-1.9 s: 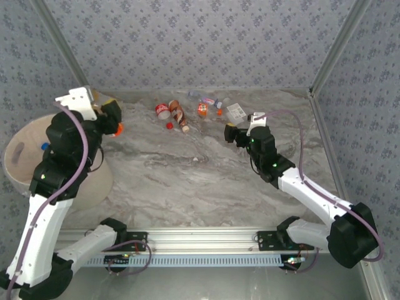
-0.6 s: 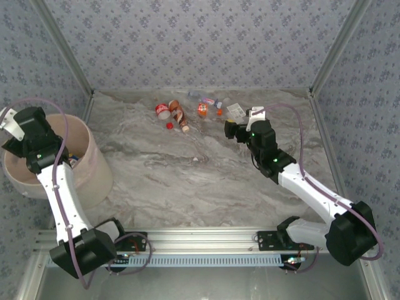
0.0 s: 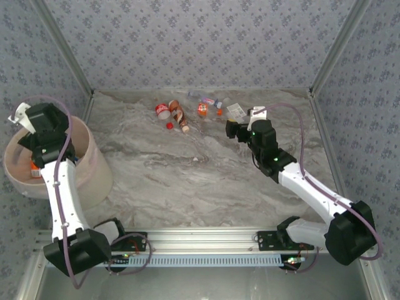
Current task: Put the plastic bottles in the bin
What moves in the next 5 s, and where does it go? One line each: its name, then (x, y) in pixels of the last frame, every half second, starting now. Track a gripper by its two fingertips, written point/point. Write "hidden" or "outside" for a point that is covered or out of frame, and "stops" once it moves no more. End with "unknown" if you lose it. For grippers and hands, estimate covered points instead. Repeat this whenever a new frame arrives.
clear bottle with white label: (234, 112) (234, 112) (234, 112) (234, 113) (234, 113) (236, 115) (238, 116) (235, 122) (223, 128) (211, 129) (199, 131)
robot's left gripper: (29, 136)/(49, 115) (74, 112)/(96, 97) (121, 105)/(143, 96) (128, 107)/(150, 101) (118, 107)/(142, 101) (118, 109)/(142, 104) (122, 112)/(145, 107) (143, 120)/(162, 114) (167, 127)/(184, 121) (180, 128)/(196, 125) (187, 127)/(198, 124)
robot's right gripper: (232, 120)/(256, 120) (237, 120)/(260, 123) (237, 119)/(258, 119) (232, 111)/(250, 107) (230, 116)/(247, 112) (227, 120)/(244, 114) (232, 125)/(246, 121) (231, 133)/(247, 131) (212, 138)/(226, 135) (198, 142)/(210, 137) (191, 143)/(202, 137)

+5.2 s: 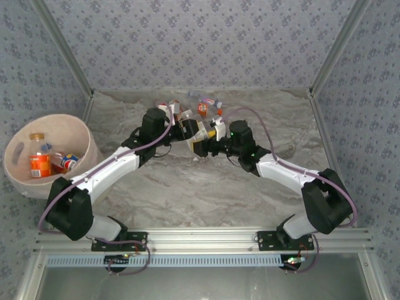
clear bottle with white label: (194, 131) (190, 129) (152, 116) (115, 121) (78, 125) (50, 130) (66, 142) (70, 145) hidden (70, 145) (70, 145)
robot's left gripper: (188, 127)/(198, 124) (182, 124)/(191, 121) (143, 113)/(154, 110) (70, 116)/(86, 108) (35, 121)/(49, 109) (31, 133)/(36, 119) (39, 139)/(45, 114) (62, 121)/(75, 100) (101, 103)/(121, 89) (144, 94)/(166, 86) (145, 100)/(164, 93)
robot's right gripper: (191, 143)/(202, 136) (193, 144)/(206, 133) (217, 126)/(236, 121) (228, 126)/(249, 129) (228, 126)/(249, 128) (228, 123)/(250, 125) (228, 124)/(249, 126) (226, 127)/(247, 129) (229, 127)/(249, 130) (233, 127)/(254, 130) (239, 127)/(260, 130)

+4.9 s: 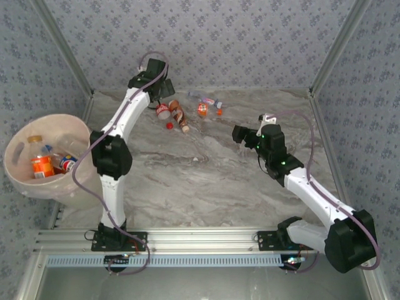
cola bottle with red label and cap: (163, 112) (163, 112) (163, 112) (161, 112) (159, 109) (145, 105) (115, 104) (86, 103) (68, 102) hidden hidden
robot's left gripper: (146, 97)/(166, 89) (146, 101)/(160, 94) (153, 110)/(165, 104) (153, 108)/(163, 103) (152, 103)/(162, 100) (153, 96)/(164, 92) (144, 91)/(155, 89) (98, 89)/(114, 87) (34, 96)/(53, 90) (38, 114)/(63, 102) (39, 113)/(63, 94)
robot's right gripper: (238, 127)/(258, 130) (241, 129)/(263, 132) (240, 132)/(262, 136) (240, 131)/(262, 135) (241, 130)/(263, 133) (240, 128)/(261, 131) (227, 127)/(247, 126) (220, 126)/(239, 124) (218, 125)/(238, 123) (217, 124)/(236, 121) (215, 123)/(235, 121)

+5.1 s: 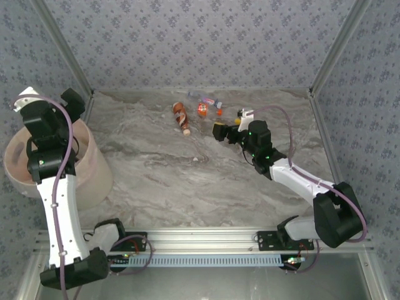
brown coffee bottle: (181, 117) (181, 117) (181, 117) (181, 117) (181, 117) (180, 117) (176, 117) (169, 115) (158, 108) (131, 103) hidden
robot's left gripper: (45, 112)/(67, 93) (97, 100)/(120, 86) (144, 103)/(165, 94) (165, 110)/(183, 103) (169, 110)/(184, 104) (171, 113)/(182, 109) (170, 115)/(179, 112) (162, 105)/(172, 101) (152, 94)/(162, 89) (121, 85)/(134, 81) (59, 92)/(76, 84)
robot's right gripper: (215, 123)/(235, 121) (216, 126)/(235, 124) (227, 130)/(248, 130) (233, 135)/(254, 137) (235, 136)/(256, 138) (236, 136)/(257, 138) (237, 135)/(258, 137) (233, 130)/(254, 131) (215, 133)/(233, 128) (204, 133)/(222, 125) (199, 130)/(217, 122)

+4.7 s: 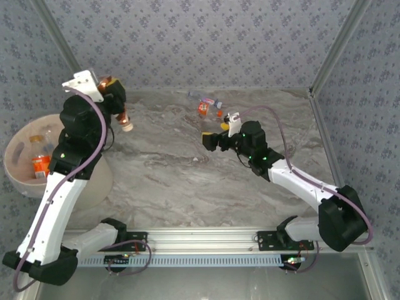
brown coffee bottle: (116, 102) hidden hidden hidden (27, 168) (34, 168) stops
robot's left gripper: (99, 85)/(114, 81) (37, 103)/(53, 94) (21, 133)/(36, 123) outside/(15, 140) (6, 152)/(30, 131) (73, 110)/(100, 97) (128, 100)/(147, 92) (133, 102)/(151, 95) (134, 105)/(153, 97) (135, 107)/(154, 100) (140, 108)/(157, 100)
robot's right gripper: (203, 134)/(221, 126) (197, 129)/(214, 121) (192, 126)/(208, 118) (189, 125)/(206, 116) (187, 126)/(204, 117) (202, 116)/(220, 110) (210, 115)/(227, 105) (211, 113)/(223, 102) (213, 120)/(220, 111) (213, 120)/(216, 116) (213, 122)/(216, 118)

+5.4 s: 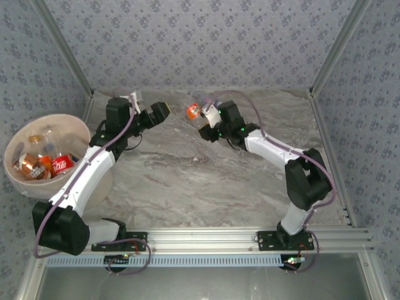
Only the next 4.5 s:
clear soda bottle with orange label and cap: (196, 114) (199, 124) (195, 124) (185, 122) (165, 117) (145, 112) (114, 109) (61, 122) (72, 143) (73, 155)
robot's left gripper: (152, 117)/(167, 108) (171, 130)/(185, 122) (184, 124)/(197, 119) (191, 121)/(197, 118) (180, 117)/(187, 114) (151, 107)/(161, 105) (110, 104)/(124, 101) (46, 119)/(62, 110) (54, 136)/(74, 121) (56, 131)/(79, 114)
robot's right gripper: (201, 130)/(206, 126) (198, 142)/(203, 140) (191, 142)/(196, 139) (187, 146)/(193, 142) (194, 143)/(207, 135) (212, 131)/(229, 130) (217, 129)/(234, 131) (217, 124)/(231, 130) (220, 122)/(235, 127) (222, 124)/(238, 128)

